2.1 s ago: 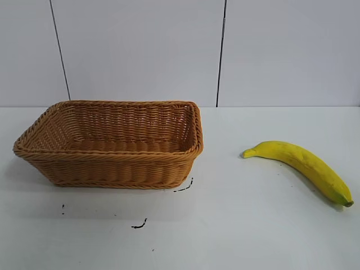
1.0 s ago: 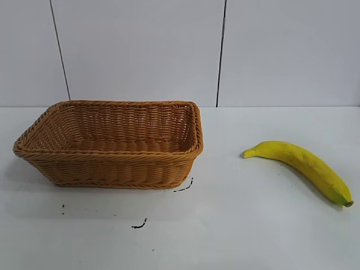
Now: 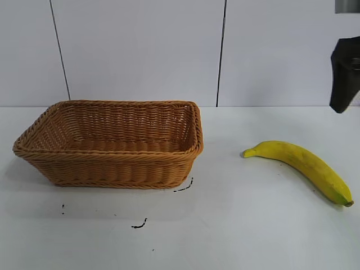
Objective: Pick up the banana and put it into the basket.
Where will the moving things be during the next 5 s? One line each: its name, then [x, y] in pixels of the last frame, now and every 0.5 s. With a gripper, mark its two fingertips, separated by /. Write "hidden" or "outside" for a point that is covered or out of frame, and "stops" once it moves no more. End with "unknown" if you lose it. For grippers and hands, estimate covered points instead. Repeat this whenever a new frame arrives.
yellow banana: [304, 166] [304, 166] [304, 166] [304, 166] [304, 166] [305, 152] [307, 128] [290, 98] [243, 58] [174, 58] [124, 89]
black robot gripper: [339, 113]/[359, 110] [301, 137]/[351, 133] [288, 160]/[337, 157] [284, 165]/[332, 160] [281, 170]/[327, 163] [286, 158]/[326, 150] [296, 134]/[327, 127] [285, 105]/[310, 97] [238, 66]/[261, 57] [171, 68]/[192, 55] [124, 98]/[139, 83]

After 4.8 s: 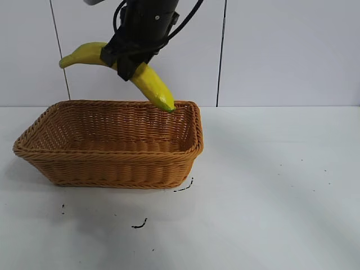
yellow banana: [125, 70] [123, 109] [123, 141] [124, 144] stops
black robot gripper: [124, 80]/[142, 65] [123, 117]/[136, 103] [114, 129]/[136, 109] [131, 93]/[170, 80] [181, 77]/[229, 70] [259, 76]/[308, 75] [296, 87]/[348, 89] [333, 118]/[359, 119] outside outside outside

